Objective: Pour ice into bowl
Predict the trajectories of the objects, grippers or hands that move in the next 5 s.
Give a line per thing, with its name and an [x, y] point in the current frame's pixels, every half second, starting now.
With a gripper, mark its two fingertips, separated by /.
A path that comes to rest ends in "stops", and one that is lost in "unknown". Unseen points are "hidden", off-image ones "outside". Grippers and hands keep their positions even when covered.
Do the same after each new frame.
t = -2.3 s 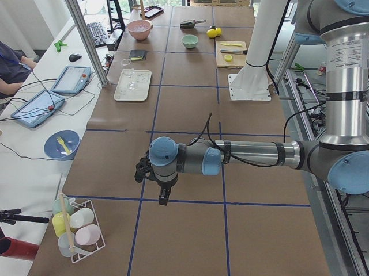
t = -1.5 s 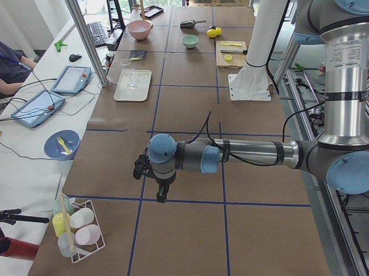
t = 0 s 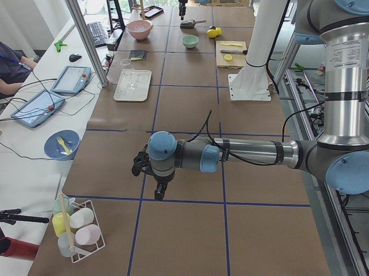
green bowl: [190, 41] [190, 41] [190, 41] [189, 41] [187, 42] [184, 45] [183, 61] [182, 71] [182, 80] [181, 89] [181, 91]
robot's right gripper: [183, 20]/[181, 17] [187, 35]/[186, 30] [190, 39]/[189, 35] [191, 38]/[190, 37] [190, 37]/[190, 37] [184, 41]/[184, 41] [183, 54]/[183, 53] [181, 75]/[181, 75] [182, 84]/[182, 84] [178, 83]/[179, 79] [170, 65]/[172, 59]

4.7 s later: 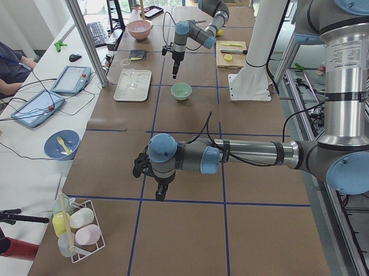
robot's left gripper: [163, 196]/[169, 176] [160, 194]/[167, 175] [152, 186]/[162, 168] [136, 164]/[151, 151] [139, 143]/[153, 131] [151, 140]/[160, 126] [164, 147]/[171, 132] [173, 151]/[177, 136] [180, 154]/[183, 139] [182, 155]/[185, 142] [181, 158]/[185, 145]
robot's right gripper: [174, 78]/[176, 73] [170, 57]/[171, 51] [166, 32]/[165, 26] [168, 13]/[165, 8] [174, 8]/[172, 3] [178, 7]/[176, 2] [179, 6]/[177, 2] stops

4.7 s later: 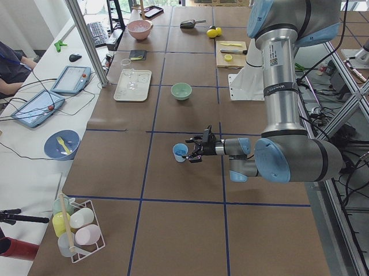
light blue cup: [180, 152] [180, 152] [180, 152] [180, 152] [179, 152] [178, 151] [178, 151] [176, 140] [175, 128] [173, 115] [172, 102]
robot's left gripper: [182, 156]/[185, 142] [181, 158]/[184, 145] [181, 161]/[184, 147] [179, 160]/[182, 146] [175, 159]/[177, 146] [174, 161]/[176, 148] [174, 161]/[176, 149] [174, 155]/[177, 145] [169, 135]/[173, 128] [166, 113]/[172, 109] [164, 102]/[170, 101]
robot's right gripper: [181, 5]/outside [181, 4]/outside [181, 4]/outside [181, 4]/outside [181, 4]/outside [181, 4]/outside [181, 4]/outside [180, 4]/outside [181, 4]/outside [186, 4]/outside [189, 4]/outside

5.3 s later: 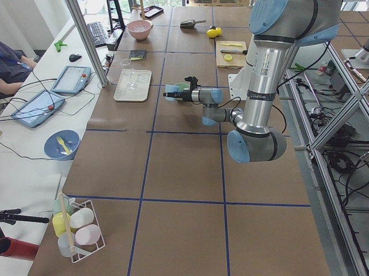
light blue cup: [171, 93] [174, 92] [176, 91] [177, 90] [177, 89] [175, 86] [173, 83] [167, 88] [159, 95] [153, 104] [157, 119]
robot's left gripper: [164, 95]/[170, 95] [164, 93]/[169, 95] [169, 87]/[173, 93] [172, 85]/[175, 93] [172, 83]/[174, 93] [172, 82]/[172, 92] [170, 79]/[171, 89] [160, 77]/[163, 86] [146, 87]/[152, 93] [144, 109]/[153, 107] [150, 131]/[156, 123]

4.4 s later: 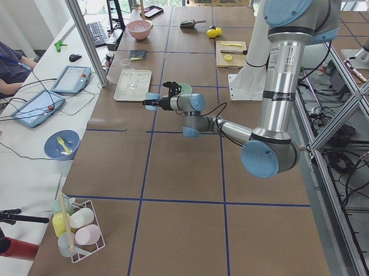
light blue cup: [152, 101] [156, 115] [161, 130] [165, 141] [168, 144] [172, 148] [175, 150] stops
robot's left gripper: [143, 104]/[152, 105] [149, 126]/[156, 119] [151, 146]/[156, 136] [161, 150]/[164, 140] [166, 154]/[169, 144] [169, 156]/[172, 146] [171, 158]/[173, 149] [172, 159]/[175, 148] stops

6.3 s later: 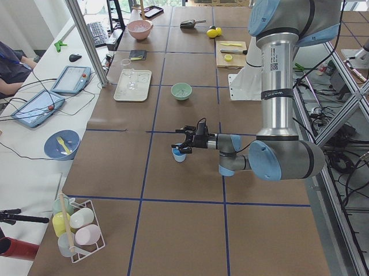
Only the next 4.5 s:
robot's left gripper: [171, 146]/[175, 132] [165, 138]/[172, 126] [149, 140]/[159, 132] [126, 154]/[139, 145] [133, 182]/[142, 166] [160, 198]/[163, 178] [165, 200]/[167, 179] [164, 199]/[167, 178] stops
robot's right gripper: [188, 3]/outside [188, 3]/outside [188, 2]/outside [187, 2]/outside [186, 1]/outside [186, 5]/[184, 1] [186, 18]/[184, 15] [187, 46]/[186, 43] [181, 71]/[182, 65] [178, 86]/[179, 78]

